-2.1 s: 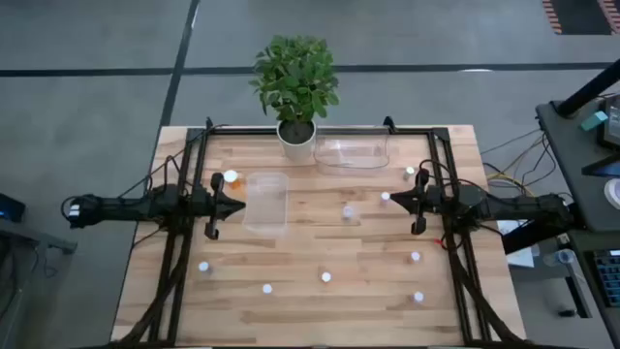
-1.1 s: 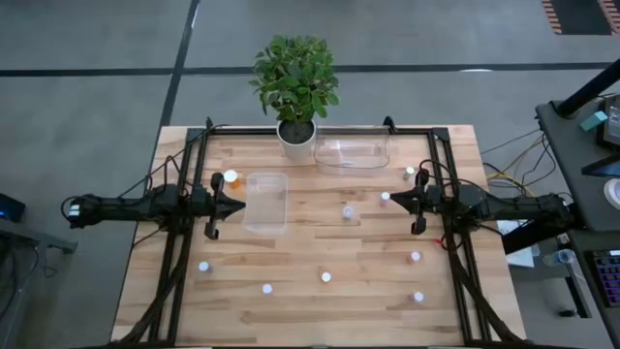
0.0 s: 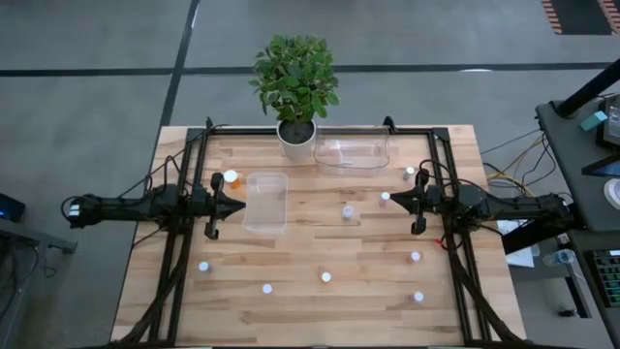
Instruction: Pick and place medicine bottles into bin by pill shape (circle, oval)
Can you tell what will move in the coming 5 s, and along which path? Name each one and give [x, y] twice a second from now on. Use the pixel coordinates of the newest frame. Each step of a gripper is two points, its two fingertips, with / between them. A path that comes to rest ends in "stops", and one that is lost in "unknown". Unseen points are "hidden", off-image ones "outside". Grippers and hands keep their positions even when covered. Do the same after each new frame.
robot's left gripper: [248, 206]/[248, 206] [248, 206]/[248, 206] [248, 207]/[248, 207] [248, 207]/[248, 207] [248, 207]/[248, 207] [238, 199]/[238, 199] [229, 191]/[229, 191] [245, 169]/[245, 169] [268, 172]/[268, 172] [238, 184]/[238, 184] [228, 174]/[228, 174]
robot's right gripper: [389, 198]/[389, 198] [389, 198]/[389, 198] [389, 198]/[389, 198] [389, 198]/[389, 198] [389, 198]/[389, 198] [389, 195]/[389, 195] [391, 187]/[391, 187] [405, 176]/[405, 176] [409, 172]/[409, 172] stops

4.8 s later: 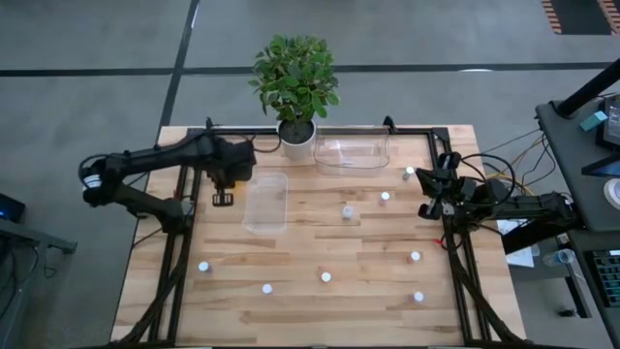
robot's left gripper: [230, 180]/[230, 180] [223, 177]/[223, 178] [226, 165]/[227, 178] [229, 166]/[230, 179] [230, 169]/[232, 181] [230, 171]/[232, 183] [226, 168]/[227, 178] [233, 167]/[236, 178] [256, 187]/[260, 198] [265, 188]/[267, 199] [265, 186]/[267, 198]

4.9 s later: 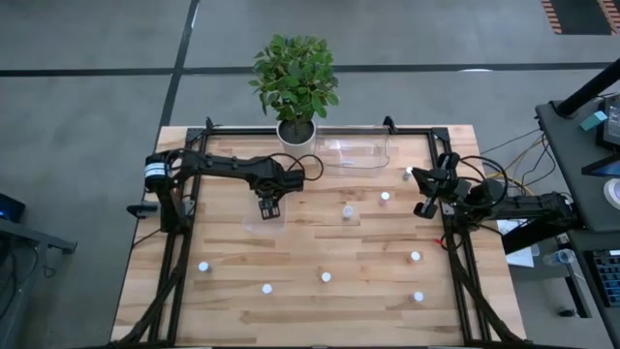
robot's left gripper: [265, 187]/[267, 198] [265, 185]/[266, 197] [264, 186]/[266, 197] [263, 183]/[264, 195] [264, 186]/[264, 198] [266, 177]/[267, 197] [283, 173]/[289, 197] [282, 181]/[289, 204] [282, 172]/[290, 195] stops
robot's right gripper: [406, 171]/[406, 171] [405, 171]/[405, 171] [404, 172]/[404, 172] [404, 172]/[404, 172] [403, 173]/[403, 173] [403, 173]/[403, 173] [392, 187]/[392, 187] [382, 197]/[382, 197] [387, 197]/[387, 197] [382, 196]/[390, 191] [375, 200]/[386, 193]

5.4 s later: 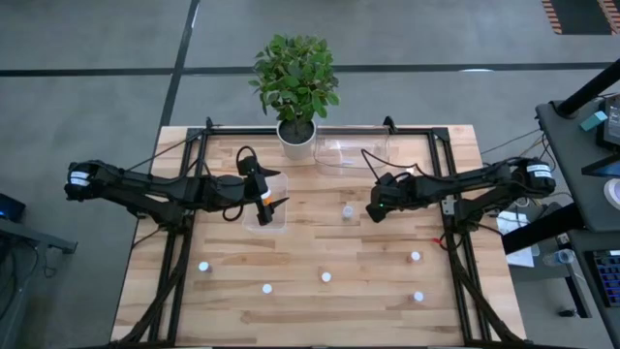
robot's left gripper: [280, 172]/[288, 196] [280, 173]/[288, 196] [279, 174]/[286, 197] [277, 172]/[285, 195] [268, 167]/[276, 190] [265, 166]/[274, 189] [266, 167]/[275, 190] [270, 172]/[279, 194] [293, 206]/[299, 230] [292, 248]/[297, 272] [201, 292]/[216, 310]
robot's right gripper: [376, 200]/[384, 195] [378, 198]/[382, 195] [365, 194]/[368, 191] [343, 158]/[346, 154] [336, 143]/[339, 139] [335, 143]/[339, 138] [333, 142]/[340, 135] [335, 153]/[340, 145] [338, 192]/[340, 182] [348, 223]/[348, 215] [350, 230]/[350, 222]

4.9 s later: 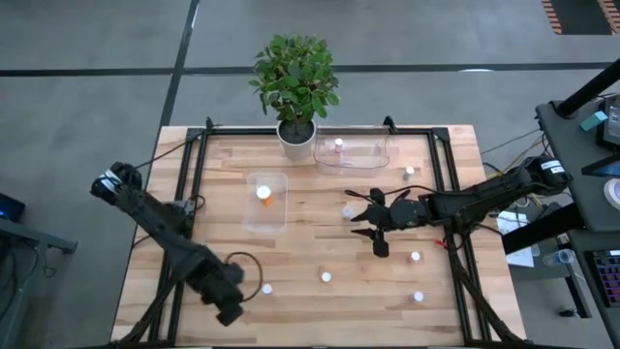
robot's left gripper: [213, 300]/[227, 318] [197, 260]/[213, 277] [195, 260]/[199, 268] [200, 263]/[200, 263] [202, 265]/[203, 266] [202, 267]/[203, 268] [195, 260]/[204, 268] [195, 259]/[206, 269] [200, 261]/[209, 270] [205, 267]/[208, 271] [243, 249]/[246, 254]

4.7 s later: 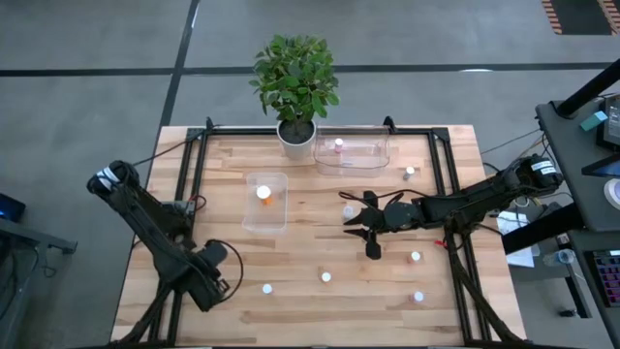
robot's left gripper: [209, 268]/[212, 273] [258, 218]/[260, 225] [260, 202]/[263, 206] [257, 206]/[260, 211] [258, 204]/[262, 211] [261, 201]/[264, 207] [268, 207]/[271, 214] [260, 207]/[263, 213] [258, 203]/[264, 214] [261, 205]/[268, 217] [279, 223]/[284, 237]
robot's right gripper: [343, 230]/[343, 226] [343, 230]/[342, 226] [344, 230]/[344, 227] [344, 230]/[344, 226] [344, 230]/[344, 226] [346, 229]/[346, 225] [354, 226]/[354, 222] [353, 225]/[353, 222] [354, 226]/[354, 222] [361, 225]/[361, 222] [401, 174]/[404, 172]

